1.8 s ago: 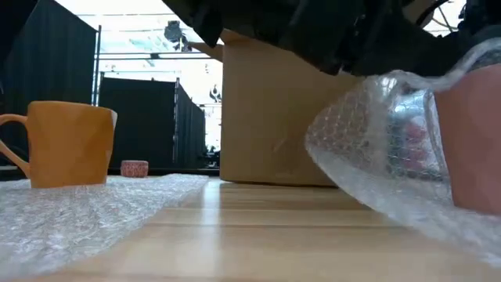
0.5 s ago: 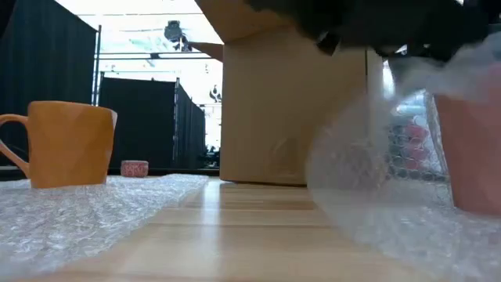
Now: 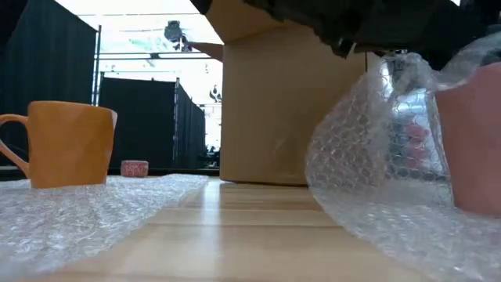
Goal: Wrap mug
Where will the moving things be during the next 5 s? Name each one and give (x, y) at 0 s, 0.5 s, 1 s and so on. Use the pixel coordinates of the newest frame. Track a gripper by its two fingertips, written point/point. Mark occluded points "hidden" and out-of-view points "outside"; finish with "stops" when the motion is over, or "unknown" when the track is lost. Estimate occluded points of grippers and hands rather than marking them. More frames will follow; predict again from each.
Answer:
bubble wrap sheet: (415, 165) (419, 166) (417, 174) (420, 176) (420, 176) (421, 177) (421, 178) (420, 178) (420, 178) (420, 174) (420, 167)
left gripper: (479, 44)/(478, 34) (488, 79)/(485, 67) (499, 60)/(494, 48) (494, 64)/(488, 50) (495, 70)/(486, 51) (498, 85)/(485, 60) (497, 85)/(485, 61) (497, 85)/(484, 62) (497, 85)/(484, 63) stops

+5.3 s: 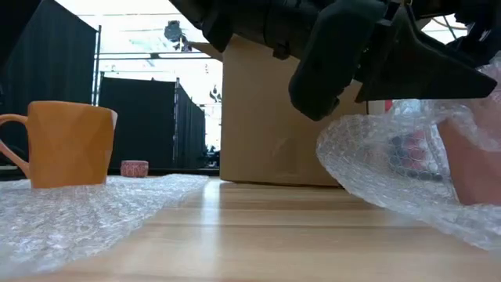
pink mug: (479, 143) (474, 135) (475, 137) (477, 137) (478, 138) (478, 138) (480, 136) (481, 134) (482, 133) (482, 133) (481, 137)
bubble wrap sheet: (420, 163) (419, 151) (416, 149) (417, 148) (418, 147) (419, 146) (420, 146) (424, 144) (428, 143) (429, 145) (425, 151)
left gripper: (496, 88)/(482, 67) (428, 81)/(423, 67) (434, 16)/(431, 0) (419, 16)/(420, 0) (404, 17)/(409, 1) (398, 17)/(406, 1) (397, 17)/(406, 1) (398, 18)/(406, 1) (399, 19)/(407, 1) (402, 17)/(409, 1) (411, 17)/(419, 4)
right gripper: (480, 72)/(498, 67) (476, 71)/(495, 66) (474, 67)/(493, 61) (474, 66)/(494, 60) (474, 64)/(494, 60) (474, 64)/(494, 60) (477, 63)/(495, 58) stops

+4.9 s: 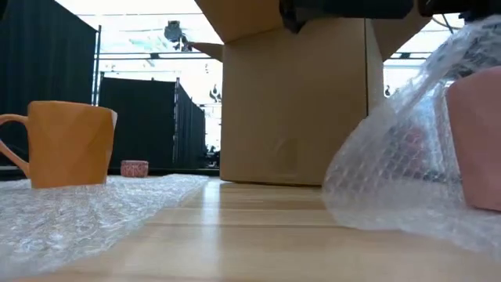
bubble wrap sheet: (425, 150) (425, 155) (424, 152) (423, 149) (423, 149) (424, 156) (427, 165) (431, 172) (427, 165) (427, 165) (423, 179)
left gripper: (409, 11)/(413, 1) (423, 39)/(442, 17) (422, 40)/(444, 16) (421, 40)/(445, 16) (421, 40)/(445, 15) (422, 39)/(445, 13) (440, 38)/(455, 16) (462, 38)/(467, 20) (483, 44)/(481, 28) (461, 43)/(458, 30) (487, 96)/(472, 79)
right gripper: (480, 65)/(498, 60) (481, 57)/(499, 51) (484, 42)/(499, 36) (485, 33)/(499, 27) outside outside outside (479, 71)/(498, 68) stops

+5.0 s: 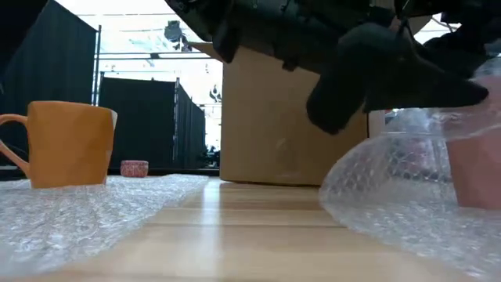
bubble wrap sheet: (423, 179) (423, 180) (423, 180) (423, 180) (424, 179) (426, 177) (428, 175) (428, 175) (428, 171) (427, 176) (426, 178)
right gripper: (478, 74)/(497, 70) (482, 57)/(499, 52) outside outside outside outside (482, 77)/(499, 72) (481, 76)/(499, 70) (484, 76)/(499, 71) (483, 75)/(499, 70) (484, 69)/(499, 64)

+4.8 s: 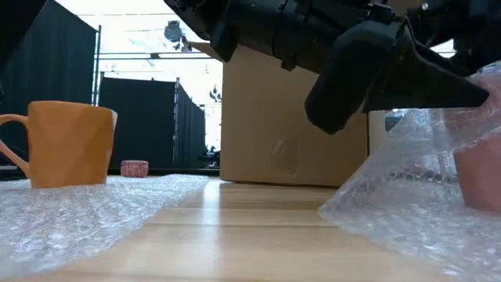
right gripper: (481, 74)/(499, 69) (488, 63)/(499, 57) (487, 69)/(499, 64) (485, 76)/(499, 71) (483, 75)/(499, 70) (482, 74)/(499, 69) (483, 72)/(499, 67) (487, 65)/(499, 60) (488, 67)/(499, 62) (485, 74)/(499, 69) (487, 75)/(499, 70)

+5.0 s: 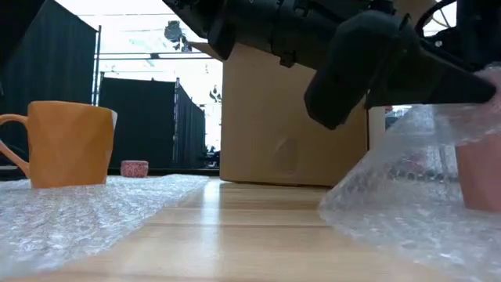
pink mug: (484, 139) (485, 138) (485, 139) (485, 139) (485, 140) (485, 140) (485, 140) (485, 140) (489, 141) (497, 142) (499, 142)
bubble wrap sheet: (425, 177) (424, 158) (426, 170) (427, 175) (430, 171) (429, 170) (429, 170) (429, 170) (435, 169) (443, 163) (445, 167)
left gripper: (496, 92)/(480, 73) (498, 90)/(482, 70) (494, 93)/(478, 73) (494, 93)/(478, 73) (483, 61)/(472, 47) (447, 78)/(442, 62) outside outside outside outside outside

